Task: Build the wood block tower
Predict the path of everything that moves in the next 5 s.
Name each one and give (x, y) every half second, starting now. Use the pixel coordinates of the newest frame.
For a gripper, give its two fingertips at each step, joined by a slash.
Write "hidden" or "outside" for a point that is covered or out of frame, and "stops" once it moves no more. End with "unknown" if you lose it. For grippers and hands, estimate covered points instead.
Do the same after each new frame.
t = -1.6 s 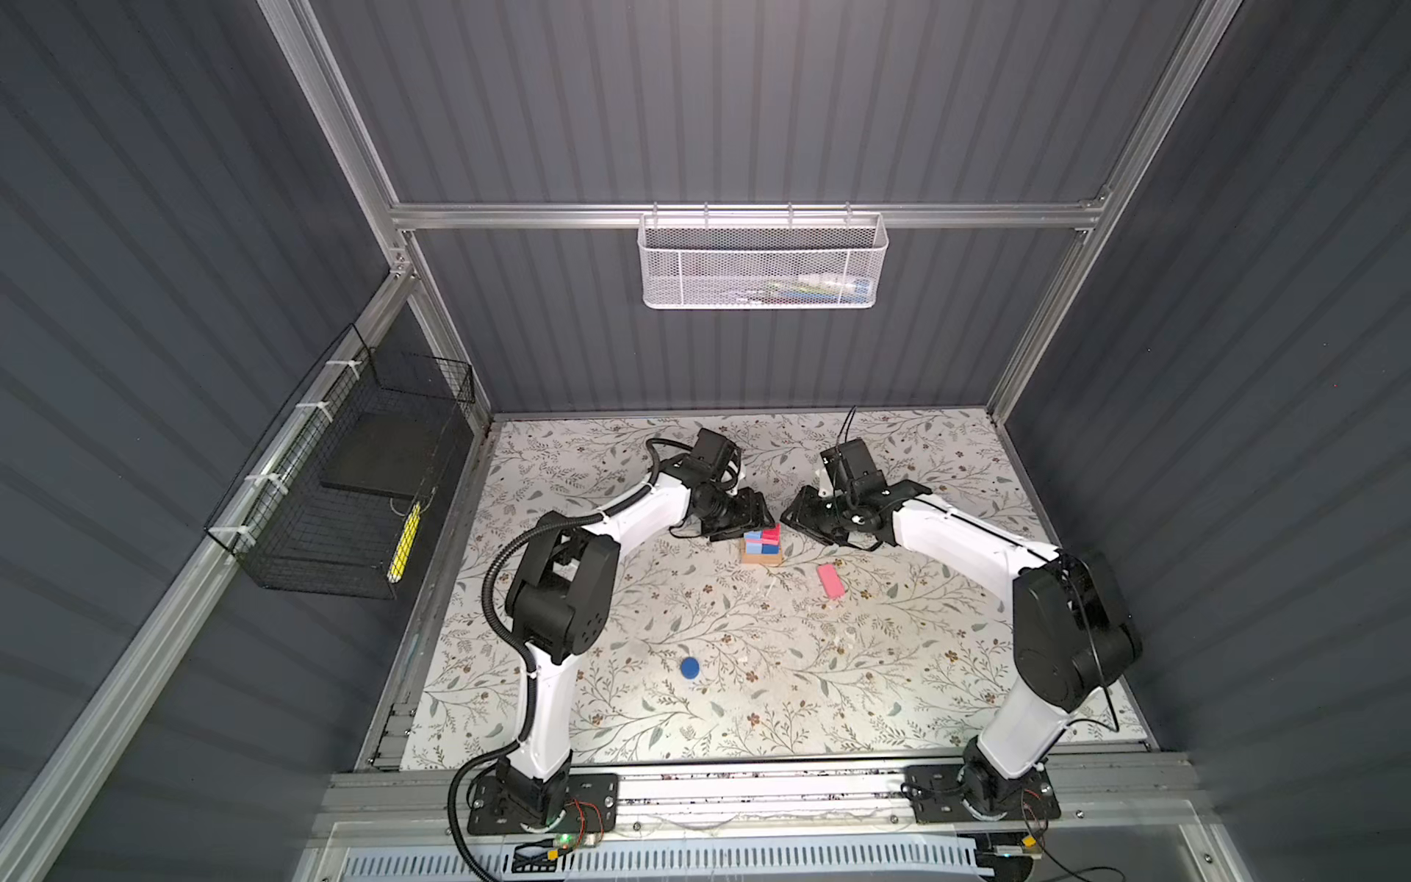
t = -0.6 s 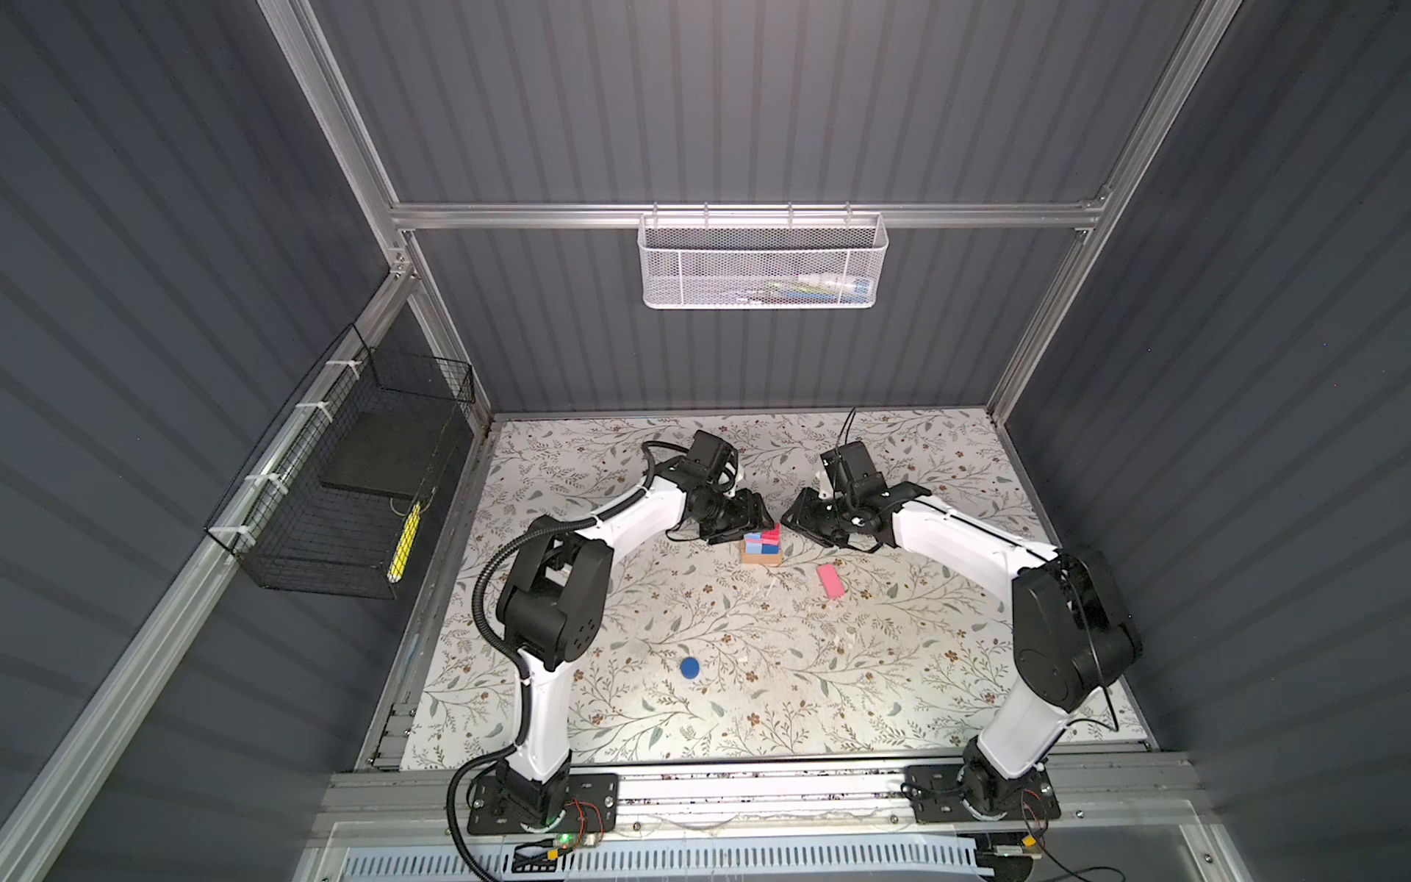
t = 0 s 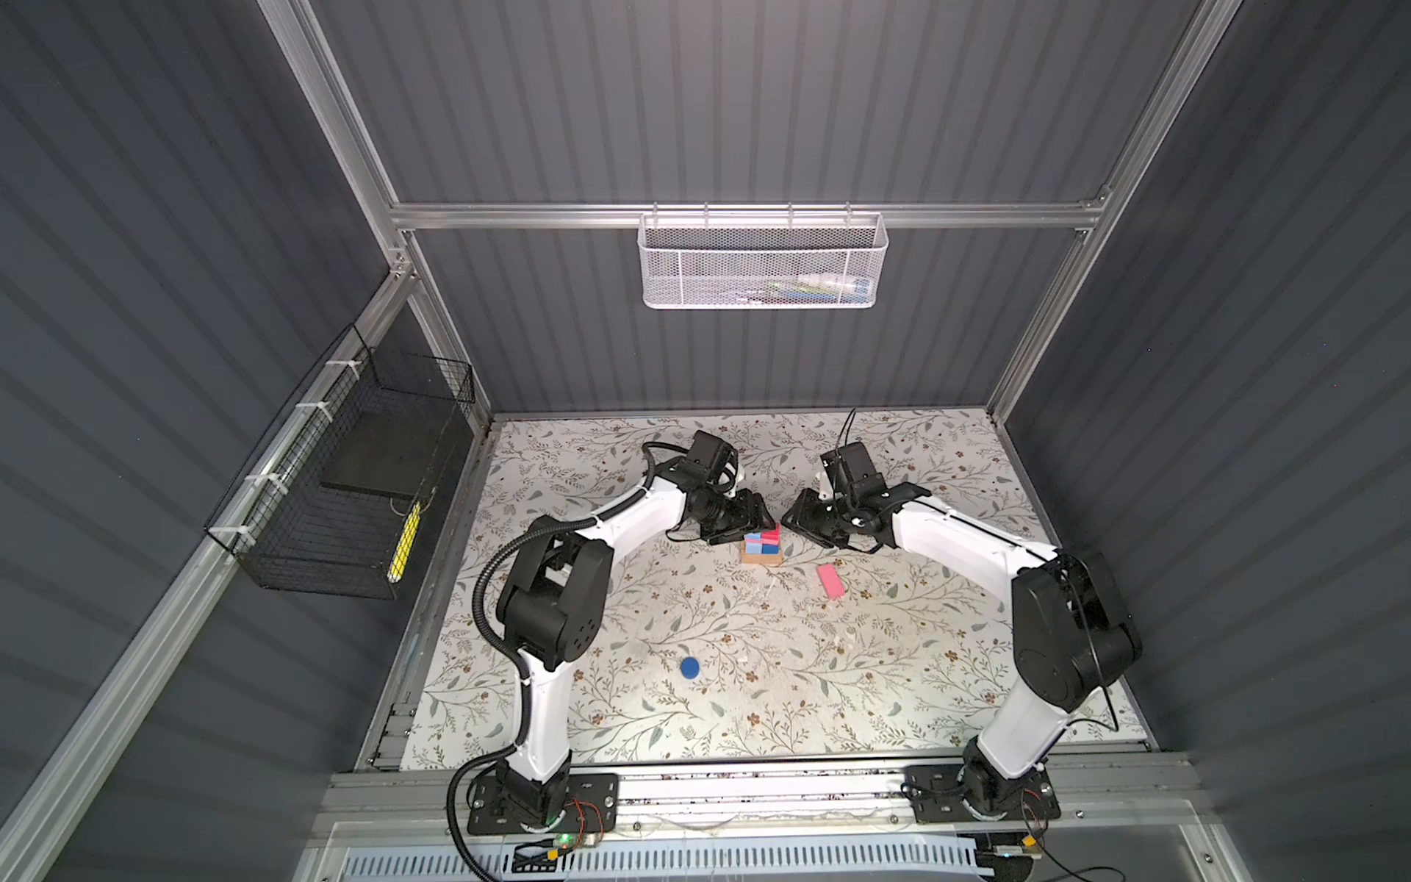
left gripper: (776, 525)/(743, 538) (777, 525)/(744, 538) (776, 525)/(744, 539) (756, 530)/(737, 548) (735, 535)/(730, 557) (738, 544)/(732, 566) (747, 538)/(742, 561) stops
right gripper: (783, 518)/(798, 534) (783, 518)/(798, 534) (784, 518)/(799, 534) (794, 518)/(809, 534) (804, 518)/(820, 534) (813, 520)/(828, 536) stops

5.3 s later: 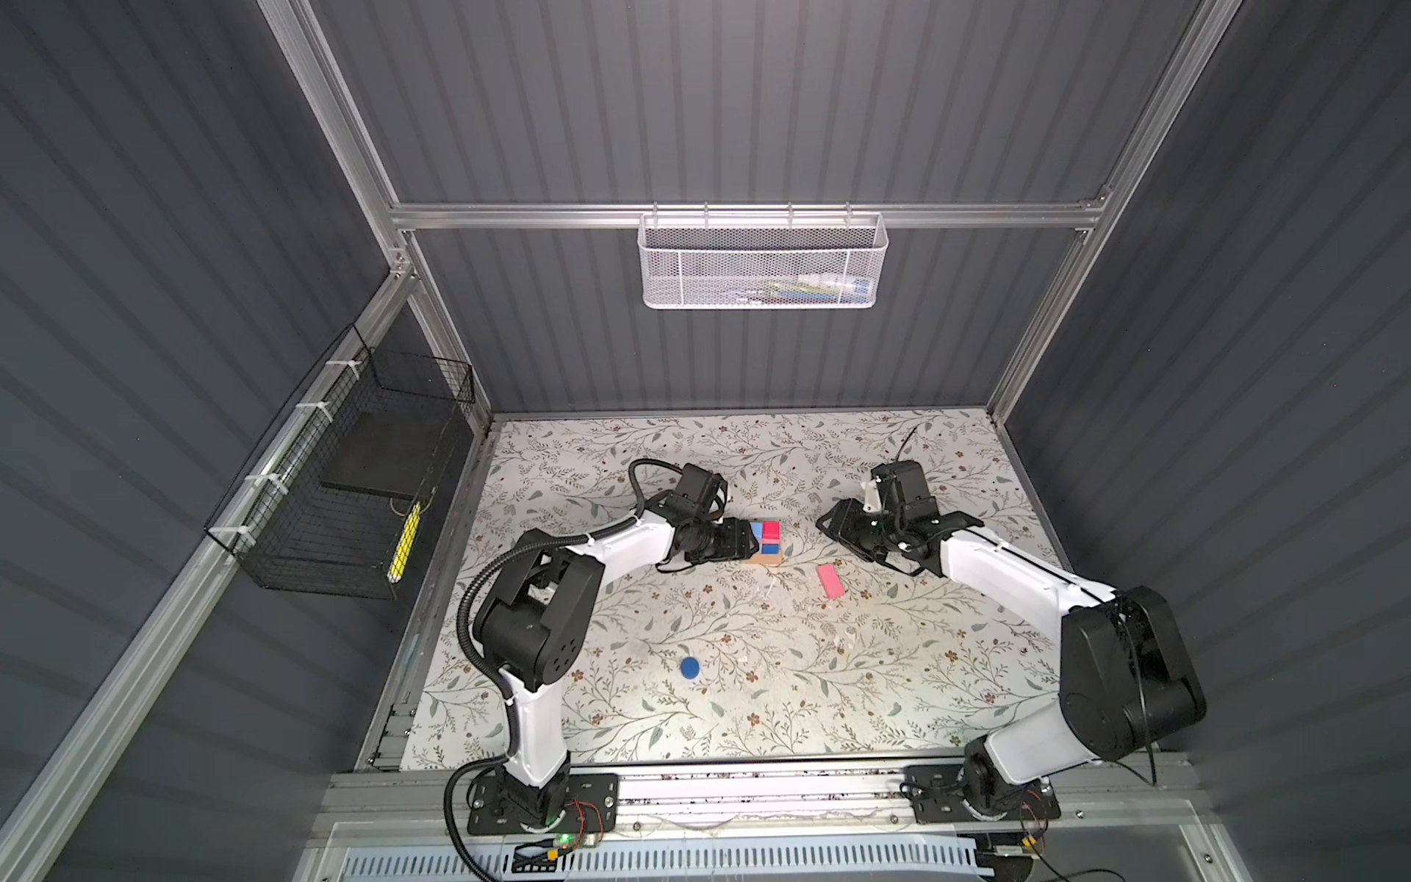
left gripper: (756, 534)/(750, 556) (756, 534)/(750, 556) (757, 533)/(750, 555) (758, 532)/(751, 554) (759, 531)/(752, 553) (760, 531)/(753, 553) (762, 531)/(755, 553) (763, 526)/(756, 548) (750, 512)/(745, 534) (723, 490)/(718, 512) (717, 485)/(712, 507)
right gripper: (816, 523)/(831, 538) (816, 523)/(831, 538) (816, 523)/(831, 538) (816, 523)/(831, 538) (816, 523)/(831, 538) (816, 523)/(831, 538) (816, 521)/(831, 538) (817, 522)/(833, 540) (823, 530)/(842, 547) (819, 551)/(860, 583) (795, 563)/(840, 602)

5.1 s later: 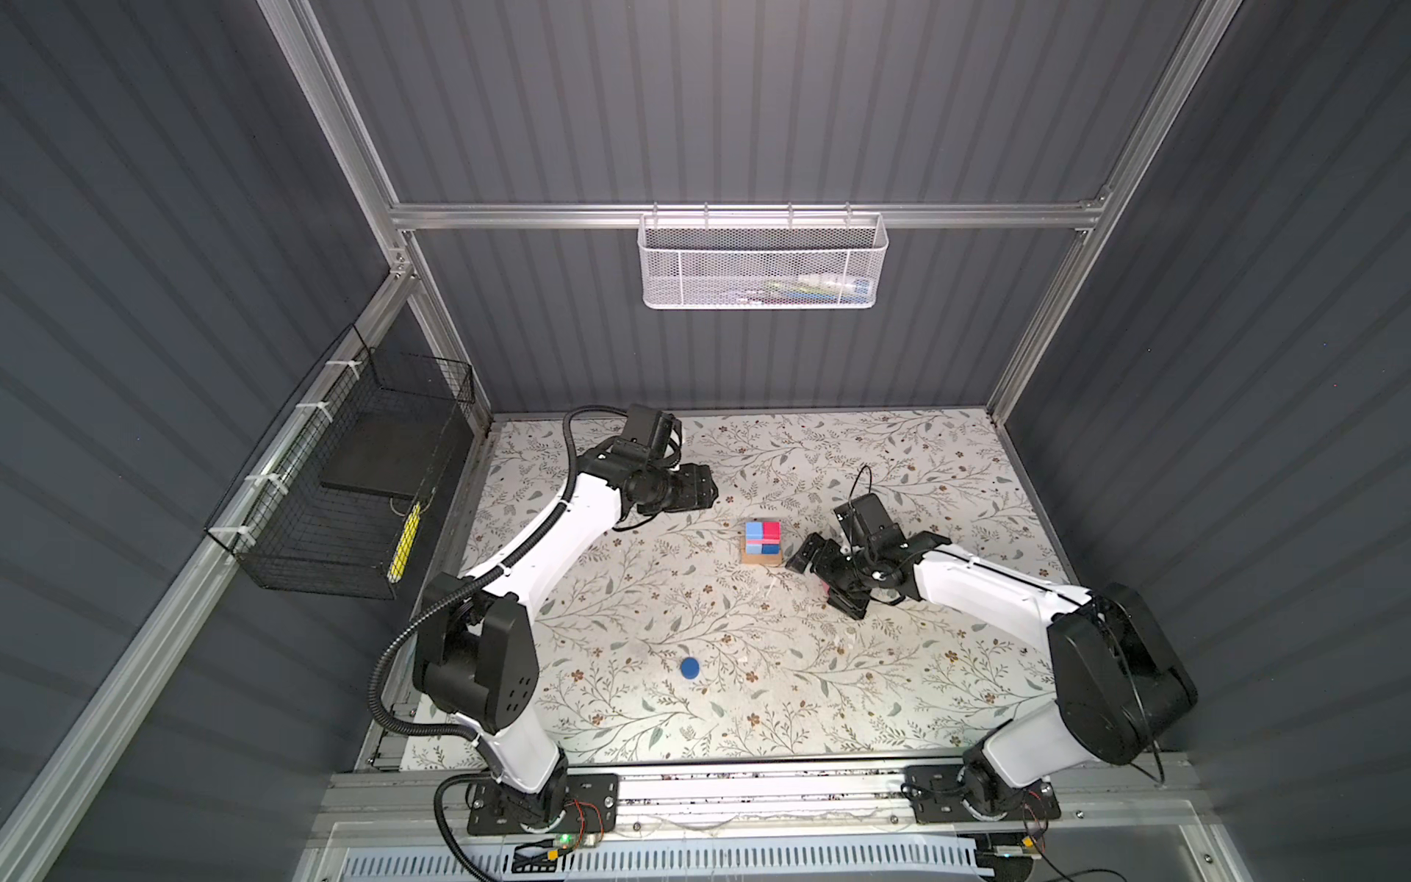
left gripper: (717, 485)/(712, 507) (717, 485)/(712, 507) (717, 483)/(712, 505) (717, 480)/(712, 502) (717, 478)/(712, 501) (717, 478)/(712, 501) (714, 478)/(710, 498) (703, 476)/(699, 498) (684, 474)/(679, 494) stops
right gripper: (789, 564)/(833, 604) (791, 566)/(833, 606) (800, 558)/(842, 598) (816, 540)/(858, 582) (842, 520)/(883, 563) (875, 497)/(913, 541) (871, 514)/(913, 558) (820, 525)/(867, 567) (802, 525)/(851, 571) (801, 536)/(850, 578) (800, 547)/(849, 584)

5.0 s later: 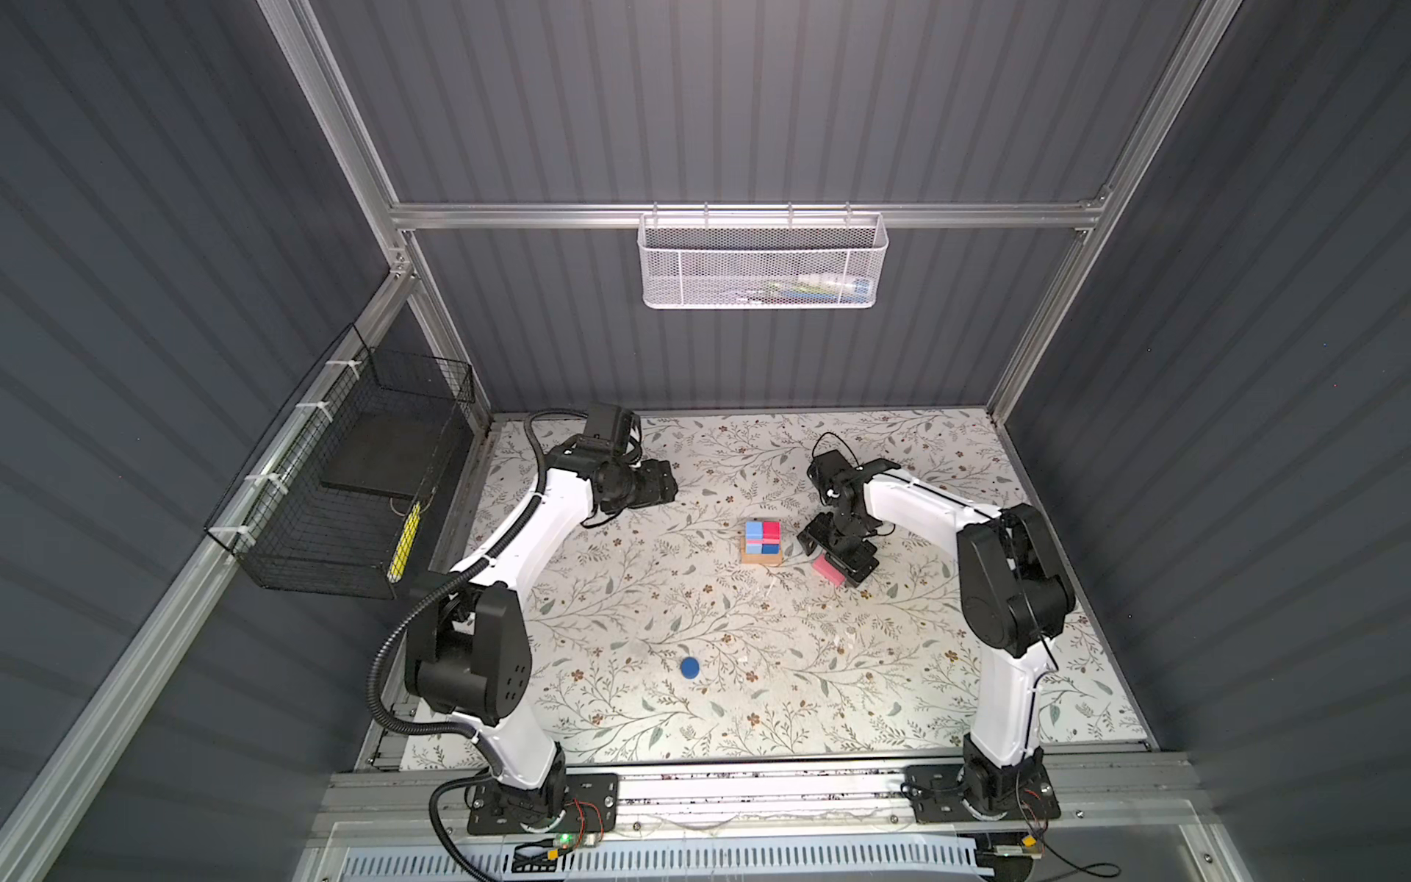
pink rectangular block: (829, 569) (829, 569) (829, 571) (833, 571) (831, 545) (829, 519) (791, 505) (774, 514) (767, 523) stops
right gripper: (800, 547)/(849, 584) (805, 553)/(849, 587) (809, 556)/(847, 582) (814, 558)/(853, 580) (811, 535)/(852, 553) (808, 512)/(851, 526) (769, 507)/(814, 507) (752, 514)/(796, 514) (745, 523)/(789, 523) stops

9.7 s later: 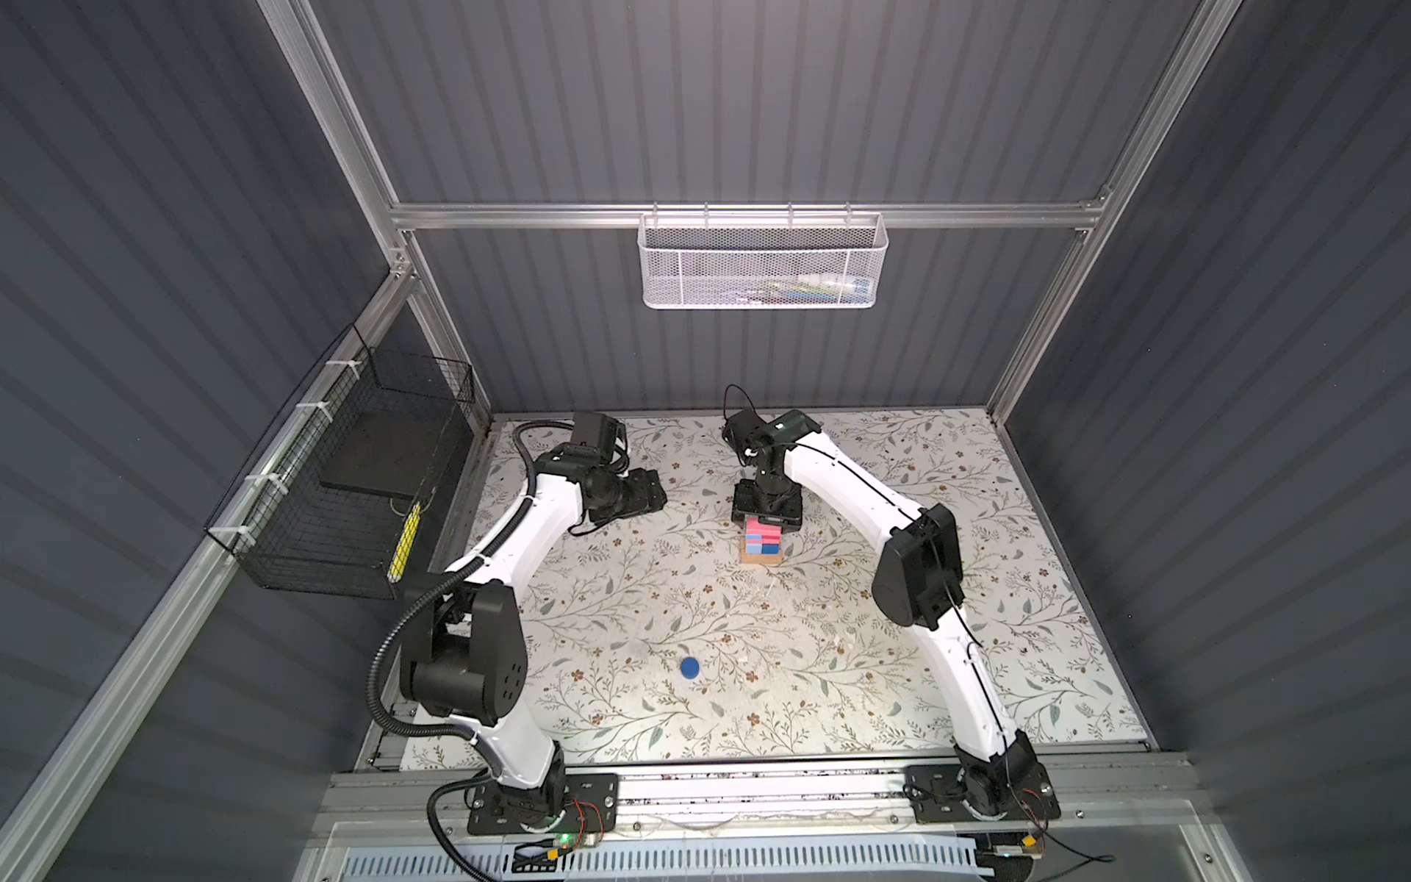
left gripper: (666, 487)/(661, 507) (665, 490)/(661, 511) (664, 493)/(661, 515) (677, 533)/(676, 556) (694, 602)/(678, 617) (706, 653)/(667, 653) (708, 666)/(670, 666) (706, 666)/(677, 666) (710, 656)/(685, 656) (742, 592)/(717, 589) (772, 535)/(747, 531)
right gripper: (736, 523)/(791, 529) (755, 499)/(810, 508) (774, 474)/(828, 487) (815, 490)/(862, 507) (836, 515)/(880, 538) (835, 523)/(880, 548) (834, 525)/(880, 551) (834, 525)/(880, 551) (836, 525)/(880, 551) (846, 522)/(892, 550) (858, 518)/(904, 549)

